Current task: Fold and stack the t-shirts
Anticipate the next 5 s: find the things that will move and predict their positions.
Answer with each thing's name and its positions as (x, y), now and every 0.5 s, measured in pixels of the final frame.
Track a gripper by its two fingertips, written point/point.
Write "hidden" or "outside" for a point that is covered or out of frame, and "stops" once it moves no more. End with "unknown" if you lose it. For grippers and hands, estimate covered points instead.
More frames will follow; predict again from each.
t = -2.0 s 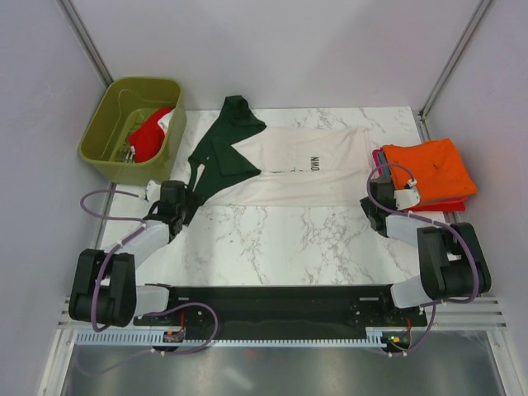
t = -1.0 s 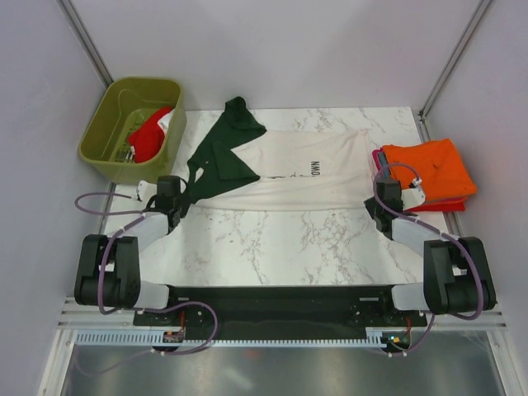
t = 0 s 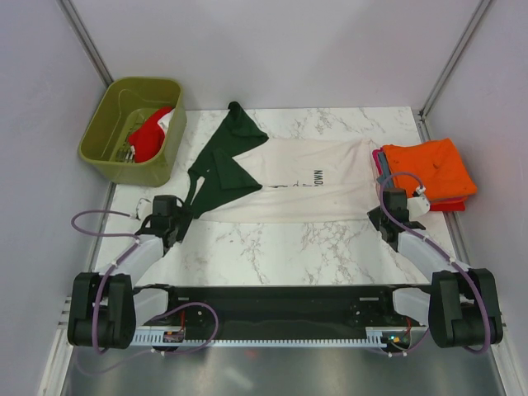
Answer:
white and dark green t-shirt: (280, 176) (280, 176) (279, 177) (281, 176) (284, 167) (275, 184) (275, 196) stops
robot's left gripper: (185, 228)/(191, 214) (189, 214)/(189, 214) (178, 193)/(178, 193) (183, 227)/(183, 227) (176, 166)/(176, 166) (175, 233)/(175, 233) (174, 250)/(177, 243) (172, 212)/(181, 198) (203, 179)/(214, 168) (214, 148)/(224, 138) (209, 140)/(218, 130)
robot's right gripper: (373, 214)/(373, 214) (373, 215)/(373, 215) (377, 198)/(377, 198) (373, 220)/(373, 220) (374, 208)/(374, 208) (374, 215)/(374, 215) (372, 227)/(378, 236) (368, 191)/(376, 198) (346, 159)/(355, 164) (349, 147)/(358, 151) (353, 149)/(363, 153)

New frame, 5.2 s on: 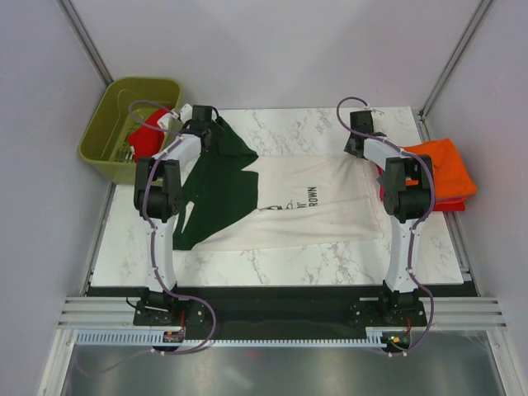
robot's left gripper: (212, 143)/(220, 134) (216, 142)/(223, 134) (222, 141)/(222, 141) (224, 139)/(224, 139) (224, 131)/(224, 131) (225, 134)/(226, 133) (216, 148)/(226, 141) (212, 150)/(216, 145) (217, 158)/(224, 152) (221, 158)/(223, 157) (222, 156)/(222, 156)

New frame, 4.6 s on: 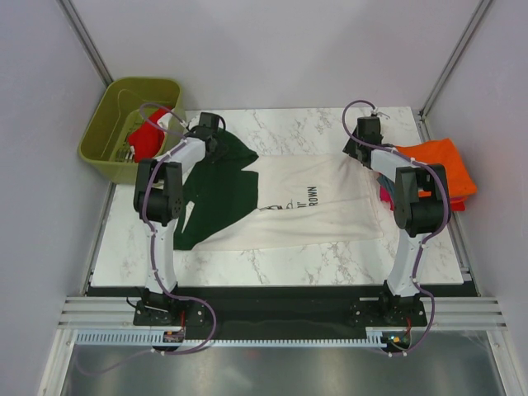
robot's left gripper: (222, 157)/(222, 157) (223, 156)/(223, 156) (224, 146)/(224, 146) (225, 142)/(225, 142) (230, 141)/(230, 141) (243, 156)/(247, 155) (222, 161)/(230, 158) (214, 162)/(221, 159) stops
robot's right gripper: (350, 148)/(360, 154) (353, 148)/(364, 154) (355, 144)/(366, 150) (359, 153)/(359, 153) (360, 152)/(360, 152) (359, 151)/(362, 153) (357, 153)/(361, 156) stops

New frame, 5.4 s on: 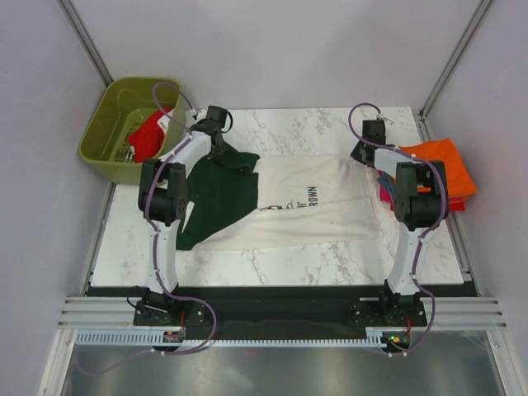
white and dark green t-shirt: (276, 198) (276, 198) (276, 198) (276, 198) (276, 198) (276, 198) (276, 199) (276, 202) (276, 206) (276, 209) (276, 211)
robot's left gripper: (216, 155)/(216, 155) (213, 146)/(213, 146) (212, 145)/(212, 145) (213, 148)/(213, 148) (212, 148)/(212, 148) (212, 148)/(212, 148) (207, 138)/(207, 138) (202, 147)/(202, 147) (200, 158)/(200, 158) (199, 174)/(199, 174) (198, 185)/(198, 185)
robot's right gripper: (358, 156)/(358, 156) (358, 155)/(358, 155) (356, 152)/(364, 157) (360, 149)/(363, 150) (358, 153)/(361, 155) (360, 152)/(360, 152) (363, 148)/(363, 148) (369, 157)/(369, 157) (373, 170)/(373, 170) (373, 184)/(373, 184) (374, 190)/(374, 190)

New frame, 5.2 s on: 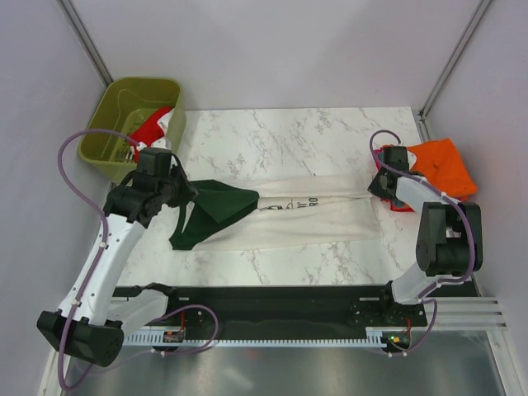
robot's left gripper: (196, 192)/(196, 192) (201, 217)/(201, 217) (202, 223)/(202, 223) (200, 201)/(200, 201) (194, 192)/(194, 192) stops
robot's right gripper: (375, 193)/(375, 193) (374, 192)/(380, 196) (330, 185)/(338, 188) (271, 215)/(277, 217) (237, 226)/(243, 228) (232, 232)/(238, 234) (227, 232)/(232, 234) (222, 228)/(228, 231) (228, 230)/(228, 230) (231, 225)/(236, 227) (223, 226)/(230, 229)

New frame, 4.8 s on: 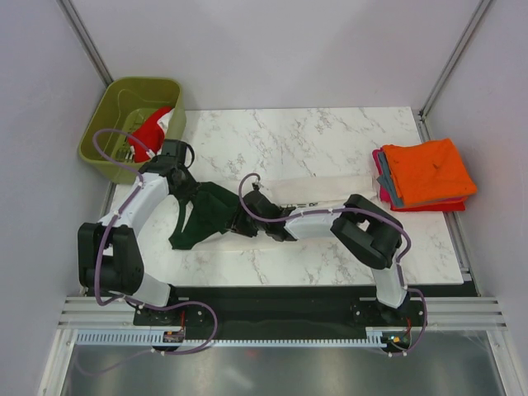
robot's left gripper: (194, 194)/(194, 194) (194, 193)/(194, 193) (194, 193)/(194, 193) (194, 199)/(194, 199) (200, 213)/(200, 213) (209, 232)/(209, 232) (216, 257)/(219, 254) (211, 245)/(221, 236) (200, 206)/(206, 201) (204, 191)/(208, 187) (195, 200)/(199, 194)
robot's right gripper: (225, 227)/(232, 229) (221, 226)/(230, 230) (226, 226)/(226, 226) (233, 229)/(233, 229) (246, 235)/(246, 235) (263, 239)/(263, 239) (271, 237)/(271, 237) (271, 236)/(277, 237) (262, 212)/(263, 213) (250, 198)/(250, 198) (253, 200)/(254, 201)

